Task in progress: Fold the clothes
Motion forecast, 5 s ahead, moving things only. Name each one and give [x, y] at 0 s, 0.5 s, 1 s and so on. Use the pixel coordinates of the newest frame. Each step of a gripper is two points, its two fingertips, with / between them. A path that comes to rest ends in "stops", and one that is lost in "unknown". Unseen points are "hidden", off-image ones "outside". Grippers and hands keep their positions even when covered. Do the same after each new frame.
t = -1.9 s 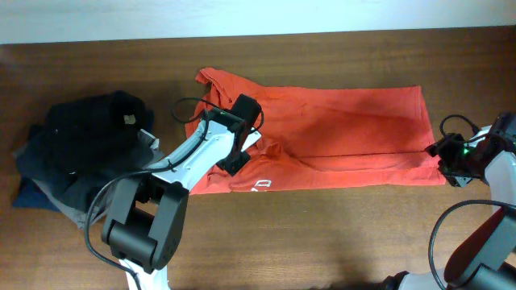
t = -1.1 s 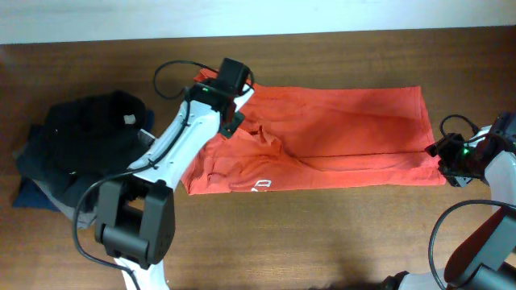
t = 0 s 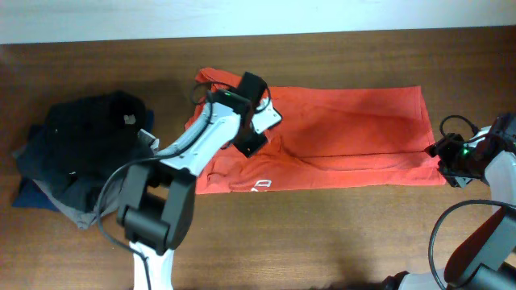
robot's left gripper: [250, 145]/[250, 145] [256, 129]/[256, 129] [257, 112]/[258, 113] [279, 150]/[279, 150] [275, 135]/[275, 135] [273, 102]/[273, 102] [217, 122]/[221, 124] [209, 150]/[214, 151] [214, 151]/[220, 152] [214, 150]/[220, 151] [239, 147]/[242, 149]
robot's right gripper: [425, 149]/[438, 167] [425, 149]/[438, 167] [425, 149]/[438, 167] [425, 150]/[438, 168] [424, 151]/[437, 170] [424, 152]/[436, 170] [422, 154]/[436, 171] [425, 152]/[441, 169] [425, 155]/[426, 157] [431, 130]/[433, 134] [424, 135]/[431, 147]

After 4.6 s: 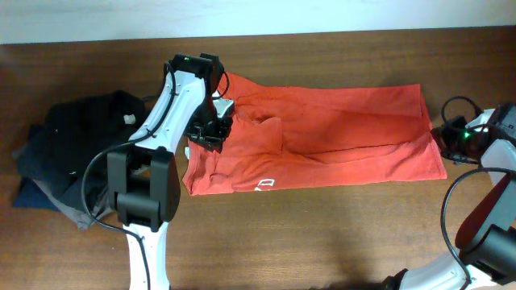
robot's left gripper: [215, 150]/[220, 151] [253, 148]/[255, 149] [287, 147]/[291, 157] [292, 138]/[298, 157] [292, 146]/[296, 159] [296, 155]/[296, 155] [290, 149]/[290, 149] [278, 129]/[281, 138] [235, 120]/[248, 134] [196, 142]/[214, 144] [178, 183]/[199, 183]
robot's right gripper: [431, 130]/[433, 134] [424, 137]/[430, 149] [407, 160]/[407, 161] [381, 157]/[385, 161] [369, 165]/[374, 170] [363, 166]/[367, 171] [357, 173]/[357, 173] [357, 173]/[357, 173] [363, 166]/[370, 172] [404, 161]/[413, 173] [406, 161]/[417, 174]

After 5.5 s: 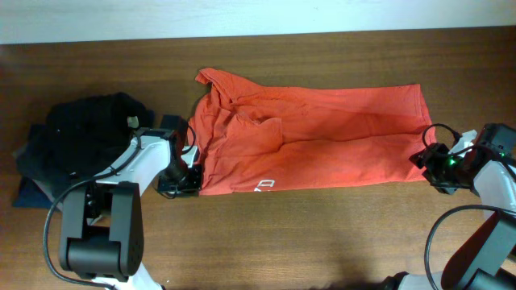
red t-shirt: [309, 135] [309, 135] [309, 135] [312, 139] [316, 144] stops
robot's left gripper: [190, 196]/[196, 195] [193, 195]/[193, 195] [193, 195]/[193, 195] [192, 195]/[192, 195] [181, 206]/[191, 205] [166, 161]/[203, 158] [201, 100]/[227, 108] [234, 103]/[252, 105] [244, 103]/[257, 105] [240, 103]/[253, 107] [243, 102]/[249, 105]
robot's right gripper: [411, 157]/[424, 172] [428, 163]/[442, 181] [439, 166]/[443, 174] [456, 177]/[456, 177] [461, 176]/[467, 190] [483, 143]/[490, 160] [443, 119]/[457, 136] [437, 124]/[451, 142] stops

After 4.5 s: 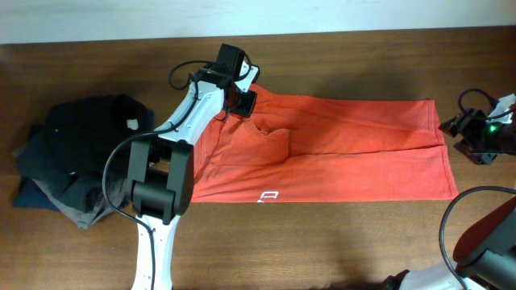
robot's left gripper: [240, 103]/[253, 107] [243, 102]/[249, 105] [241, 103]/[250, 108] [247, 105]/[247, 105] [244, 82]/[248, 84] [247, 110]/[257, 117] [245, 108]/[255, 115] [241, 101]/[251, 108] [247, 105]/[249, 107] [243, 104]/[256, 114] [250, 110]/[251, 111]

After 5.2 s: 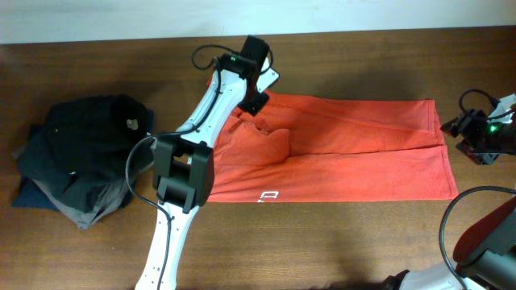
red t-shirt: [314, 147] [314, 147] [315, 148] [315, 149] [315, 149] [315, 149] [315, 149] [316, 151] [318, 155] [319, 160] [320, 165]
robot's left gripper: [250, 103]/[250, 103] [249, 87]/[249, 87] [257, 104]/[257, 104] [255, 104]/[255, 104] [254, 105]/[254, 105] [252, 104]/[252, 104] [251, 104]/[251, 104] [247, 104]/[247, 104] [248, 110]/[248, 110] [241, 120]/[241, 120] [235, 152]/[235, 152]
robot's right gripper: [441, 127]/[456, 144] [449, 119]/[462, 132] [423, 122]/[436, 134] [406, 127]/[414, 135] [411, 120]/[418, 126] [411, 122]/[421, 133] [418, 128]/[418, 128] [427, 117]/[427, 117] [444, 116]/[444, 116] [445, 129]/[445, 129] [443, 135]/[443, 136]

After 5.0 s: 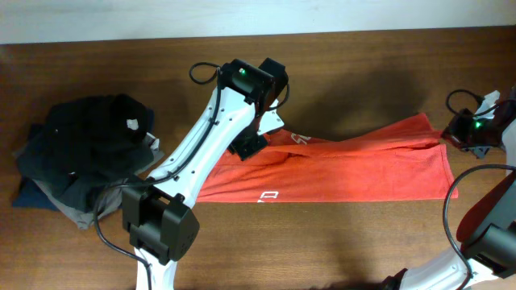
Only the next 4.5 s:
robot's left gripper: [235, 152]/[235, 152] [229, 149]/[238, 160] [204, 120]/[222, 126] [218, 127]/[234, 132] [226, 145]/[226, 145] [213, 149]/[213, 149] [227, 158]/[227, 158] [229, 168]/[231, 169] [199, 119]/[219, 119] [219, 128]/[232, 128]
robot's right gripper: [443, 135]/[443, 136] [439, 143]/[451, 154] [434, 140]/[448, 152] stops

